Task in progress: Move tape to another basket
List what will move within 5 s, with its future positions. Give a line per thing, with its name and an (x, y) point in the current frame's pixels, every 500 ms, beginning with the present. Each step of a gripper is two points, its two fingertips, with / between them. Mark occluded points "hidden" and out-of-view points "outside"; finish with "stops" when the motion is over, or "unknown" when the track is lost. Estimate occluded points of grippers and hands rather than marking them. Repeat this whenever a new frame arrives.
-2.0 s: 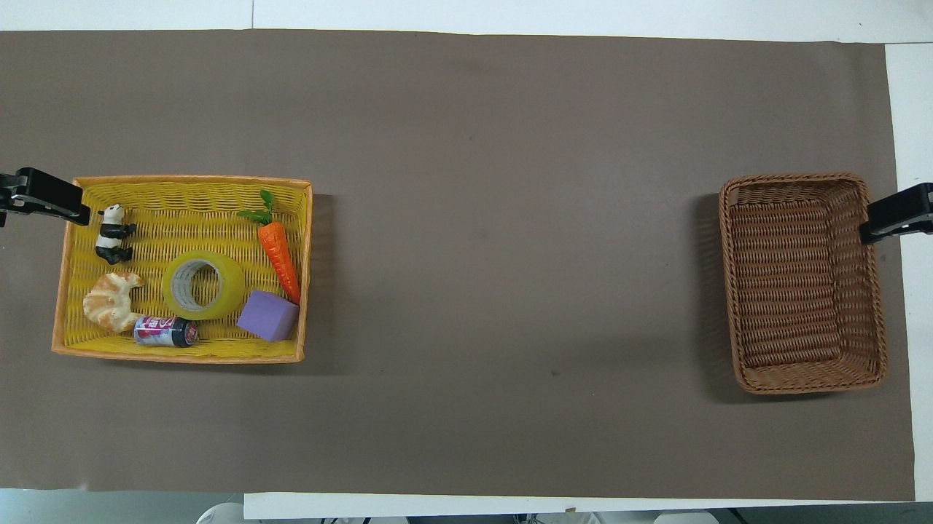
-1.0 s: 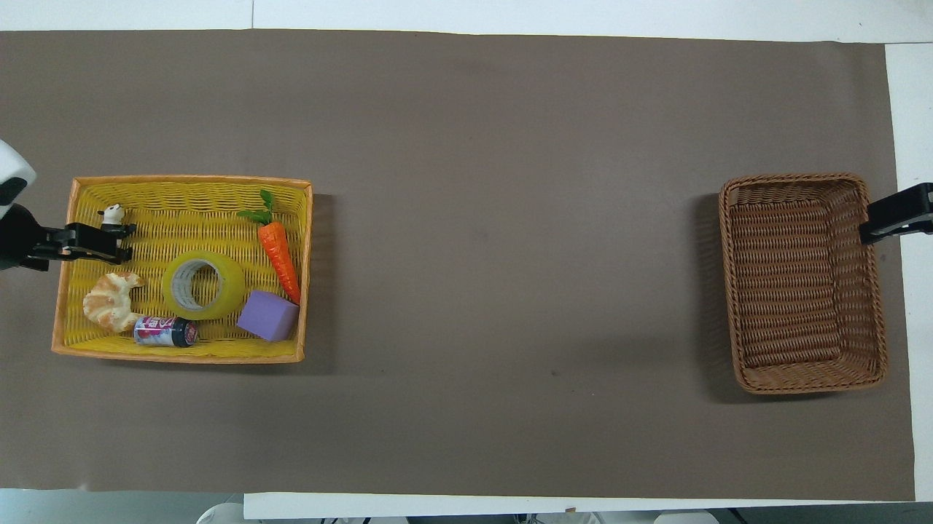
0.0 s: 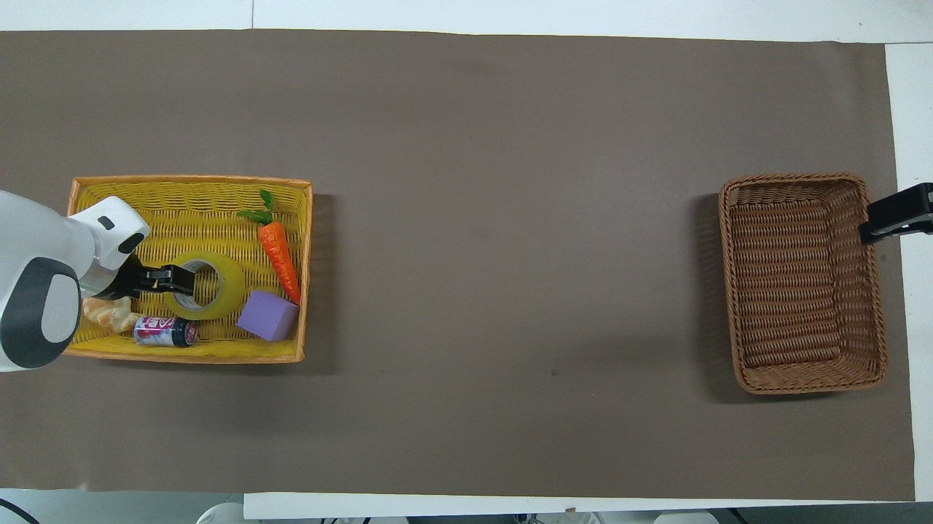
yellow tape roll: (203, 285) (203, 285) (203, 286) (205, 293) (249, 276) (331, 235) (428, 235) (451, 237) stops
robot's left gripper: (191, 285)/(141, 288) (199, 295)/(157, 298) (203, 298)/(166, 300) (200, 298)/(182, 299) (174, 270)/(161, 271) (303, 225)/(291, 231) (435, 248)/(421, 254) stops
robot's right gripper: outside/(866, 234) outside/(866, 234) outside/(866, 234) outside/(866, 234) outside/(866, 234) outside/(866, 234) outside/(868, 234) (896, 236)/(835, 238) (670, 193)/(637, 190) (532, 194)/(507, 185) (500, 228)/(471, 216)

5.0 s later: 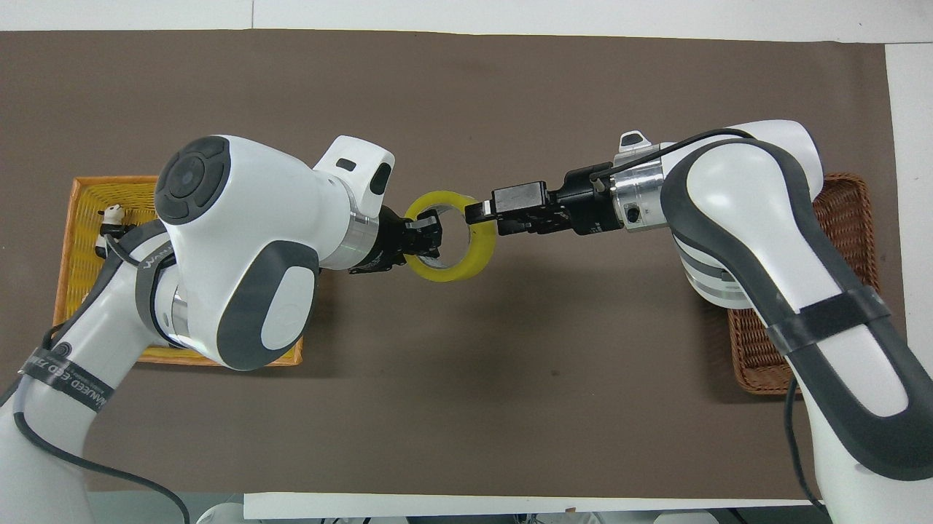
yellow tape roll: (449, 236) (449, 239) (448, 239) (447, 240) (446, 239) (464, 242) (578, 233) (731, 239) (790, 265) (792, 280) (795, 285)
robot's left gripper: (434, 245)/(421, 252) (434, 248)/(421, 255) (434, 249)/(421, 255) (433, 250)/(420, 256) (432, 250)/(420, 256) (417, 235)/(367, 262) (226, 228)/(160, 245) (94, 229)/(27, 236) (91, 229)/(24, 236) (78, 225)/(7, 230) (54, 213)/outside
robot's right gripper: (500, 228)/(471, 216) (499, 233)/(470, 216) (487, 241)/(456, 227) (483, 239)/(458, 228) (478, 240)/(460, 231) (481, 243)/(462, 236) (596, 231)/(582, 224) (769, 239)/(762, 229) (821, 276)/(818, 271) (814, 285)/(808, 283) (816, 289)/(808, 288)

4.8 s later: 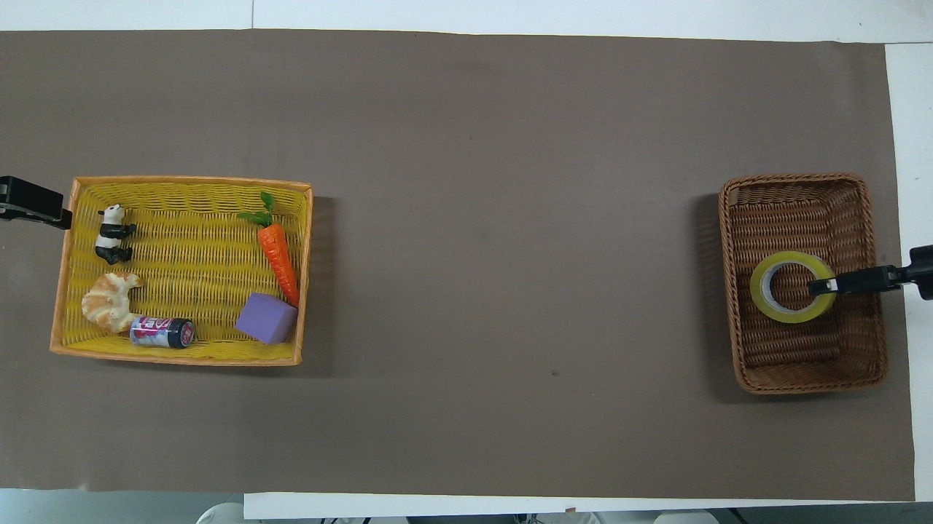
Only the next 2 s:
robot's left gripper: (66, 217)/outside (55, 212)/outside (79, 218)/(1, 218) (100, 224)/(23, 220) (92, 224)/(15, 222)
robot's right gripper: (815, 288)/(808, 288) (830, 285)/(815, 288) (871, 263)/(846, 274) (887, 213)/(836, 227) (927, 254)/(855, 257)

